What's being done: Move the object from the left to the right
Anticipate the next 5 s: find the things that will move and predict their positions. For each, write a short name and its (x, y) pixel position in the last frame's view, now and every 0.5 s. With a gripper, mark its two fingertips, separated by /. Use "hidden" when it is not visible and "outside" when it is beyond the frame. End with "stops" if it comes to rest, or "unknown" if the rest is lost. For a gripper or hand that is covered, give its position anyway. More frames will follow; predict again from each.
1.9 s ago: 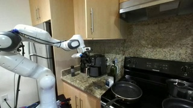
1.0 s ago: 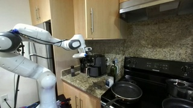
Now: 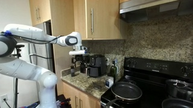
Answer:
gripper: (85, 66)/(77, 67) (76, 64)/(67, 66) (76, 64)/(67, 66) (76, 64)/(67, 66) (68, 66)/(60, 68) (69, 62)/(62, 65) (69, 64)/(63, 66) (70, 63)/(64, 64) (71, 63)/(65, 65) (71, 62)/(65, 64) (73, 62)/(68, 63)

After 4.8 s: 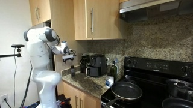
gripper: (72, 62)/(66, 63) (73, 63)/(67, 64) (73, 64)/(67, 65) (73, 65)/(67, 65) (80, 62)/(75, 63) (79, 63)/(74, 64) (77, 66)/(72, 66) (77, 67)/(72, 67) (77, 67)/(72, 67) (76, 67)/(70, 67) (75, 68)/(71, 68)

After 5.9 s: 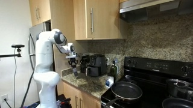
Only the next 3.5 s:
spice bottle with black cap: (75, 71) (77, 70) (82, 73) (85, 76) (86, 79) (87, 77) (86, 77) (85, 77)
gripper: (76, 67)/(72, 67) (77, 66)/(74, 66) (84, 69)/(81, 68) (85, 71)/(83, 70) (87, 74)/(86, 73) (88, 73)/(87, 71) (86, 75)/(84, 73) (87, 65)/(85, 66)

